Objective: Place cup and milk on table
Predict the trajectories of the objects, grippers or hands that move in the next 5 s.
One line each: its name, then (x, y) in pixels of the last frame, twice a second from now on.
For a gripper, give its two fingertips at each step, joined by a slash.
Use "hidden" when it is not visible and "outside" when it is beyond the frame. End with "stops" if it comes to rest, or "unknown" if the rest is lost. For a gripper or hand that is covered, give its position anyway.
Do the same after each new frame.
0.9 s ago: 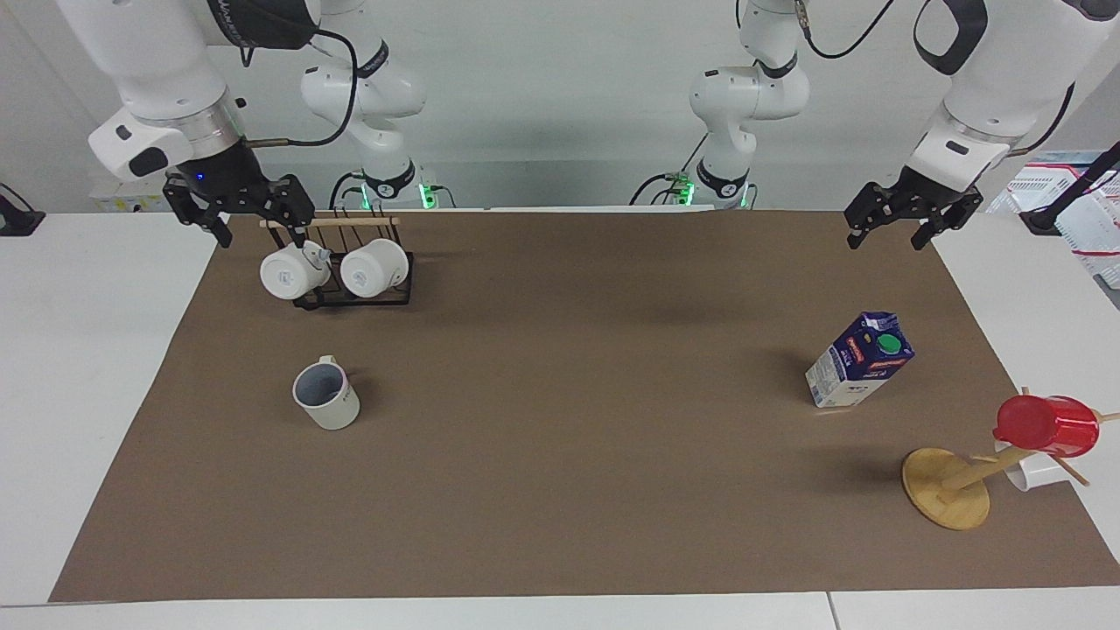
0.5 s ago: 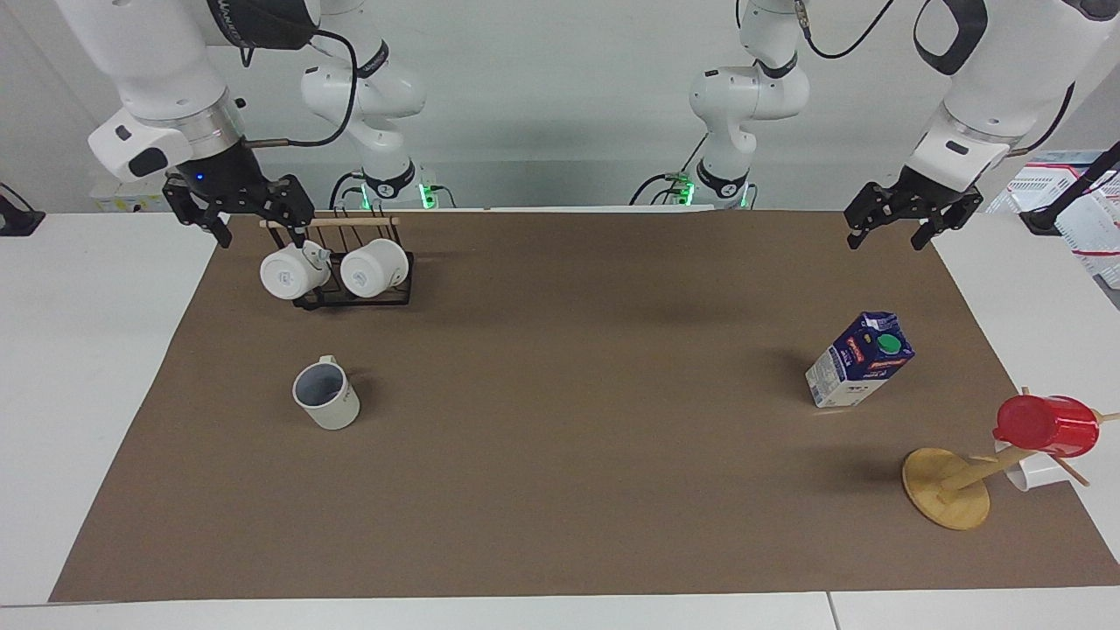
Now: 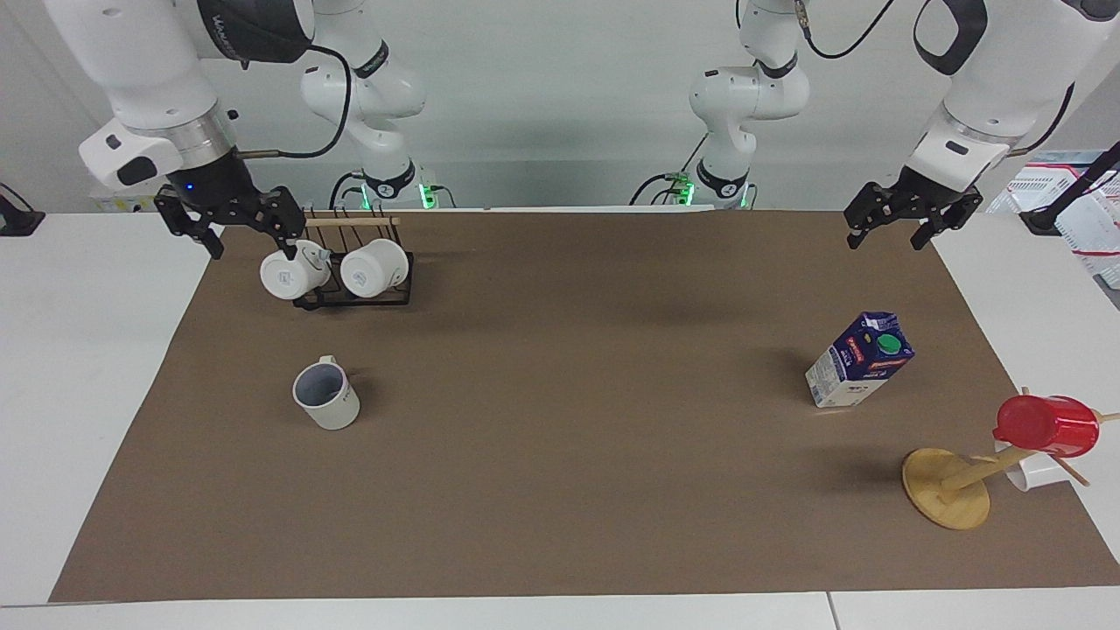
white cup with dark interior: (325, 394) (325, 394) (325, 394) (325, 394) (337, 397) (364, 377) (462, 357) (526, 354) (537, 360) (536, 362) (529, 367)
blue and white milk carton: (859, 360) (859, 360) (859, 360) (859, 360) (859, 360) (859, 360) (860, 360) (859, 359) (789, 358) (678, 356) (625, 352)
robot's left gripper: (855, 245)/(915, 245) (856, 244)/(916, 244) (863, 244)/(923, 243) (875, 301)/(931, 298) (853, 346)/(905, 342) (859, 349)/(908, 344) (865, 352)/(890, 350) (876, 343)/(901, 341) (793, 344)/(818, 340) (670, 343)/(694, 336) (617, 338)/(640, 332)
robot's right gripper: (221, 254)/(290, 255) (204, 339)/(274, 327) (259, 408)/(318, 392) (280, 407)/(331, 391) (306, 411)/(315, 408) (324, 391)/(328, 390) (449, 363)/(453, 363) (513, 360)/(516, 360) (514, 366)/(517, 366) (506, 368)/(521, 367) (407, 341)/(463, 346)

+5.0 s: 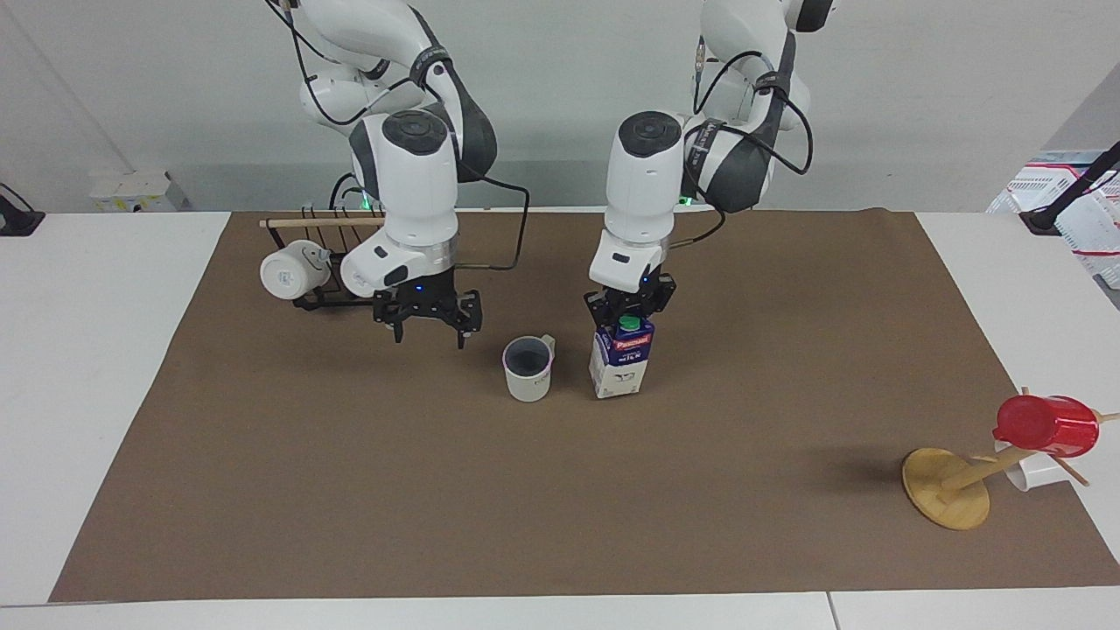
blue and white milk carton: (621, 352) (596, 354) stops
robot's left gripper: (613, 338)/(637, 332) (586, 341)/(609, 336) (579, 346)/(609, 339) (571, 343)/(622, 331) (636, 334)/(689, 320) (782, 321)/(837, 311) (861, 289)/(918, 282) (875, 283)/(933, 277) (872, 267)/(930, 262) (868, 258)/(926, 255) (870, 256)/(928, 253)
robot's right gripper: (401, 339)/(458, 345) (311, 309)/(372, 314) (223, 228)/(290, 234) (222, 228)/(287, 234) (225, 229)/(290, 235) stops

